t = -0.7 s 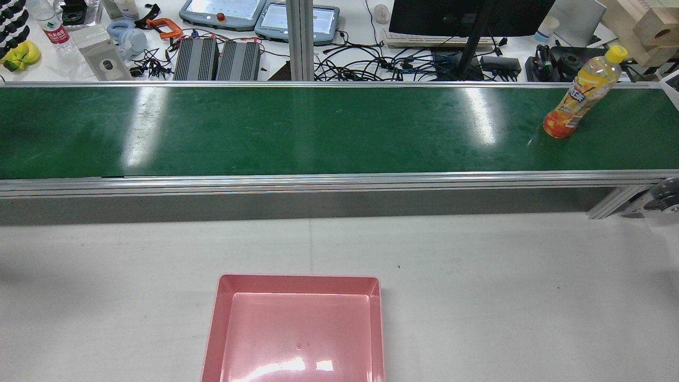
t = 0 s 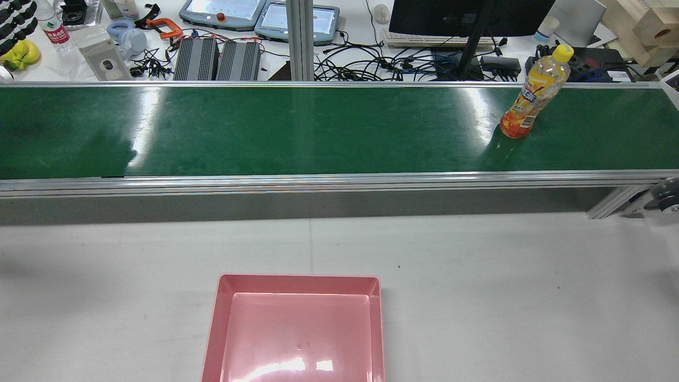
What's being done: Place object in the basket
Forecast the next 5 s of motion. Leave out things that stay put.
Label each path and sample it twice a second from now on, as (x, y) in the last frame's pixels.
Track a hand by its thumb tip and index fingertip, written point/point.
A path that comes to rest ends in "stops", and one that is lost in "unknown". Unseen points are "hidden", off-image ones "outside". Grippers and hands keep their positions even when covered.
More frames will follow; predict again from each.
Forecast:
orange drink bottle with yellow cap: (535, 94) (505, 94) (475, 93) (444, 93) (414, 93) (384, 92) (350, 92) (319, 92) (285, 92) (252, 91) (218, 90)
black and white five-fingered robot hand: (12, 79)/(31, 1) (31, 93)/(46, 12) (47, 103)/(57, 17) (50, 101)/(54, 11) (49, 101)/(53, 11) (50, 99)/(54, 10) (54, 94)/(52, 4) (83, 101)/(78, 12) (117, 113)/(115, 25) (144, 117)/(145, 30) (160, 118)/(164, 32)

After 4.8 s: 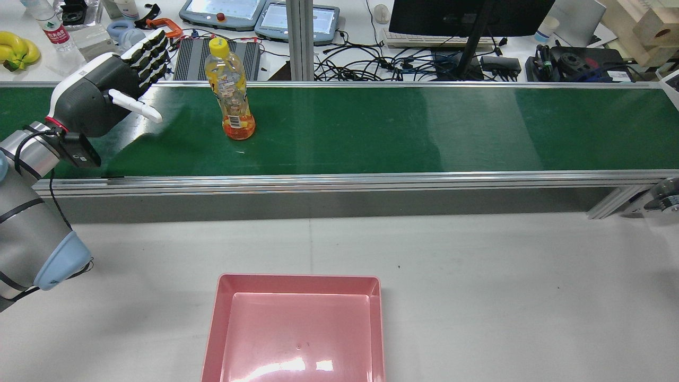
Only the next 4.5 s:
orange drink bottle with yellow cap: (230, 90) (198, 89) (166, 88) (135, 88) (107, 89) (114, 111) (157, 162) (211, 243) (240, 298) (249, 311)
black and white five-fingered robot hand: (160, 120)/(163, 33) (159, 114)/(166, 32) (159, 107)/(168, 31) (153, 97)/(161, 30) (134, 76)/(130, 33) (147, 90)/(140, 59) (194, 148)/(191, 115) (254, 239)/(250, 194) (279, 313)/(284, 243) (268, 358)/(302, 245)

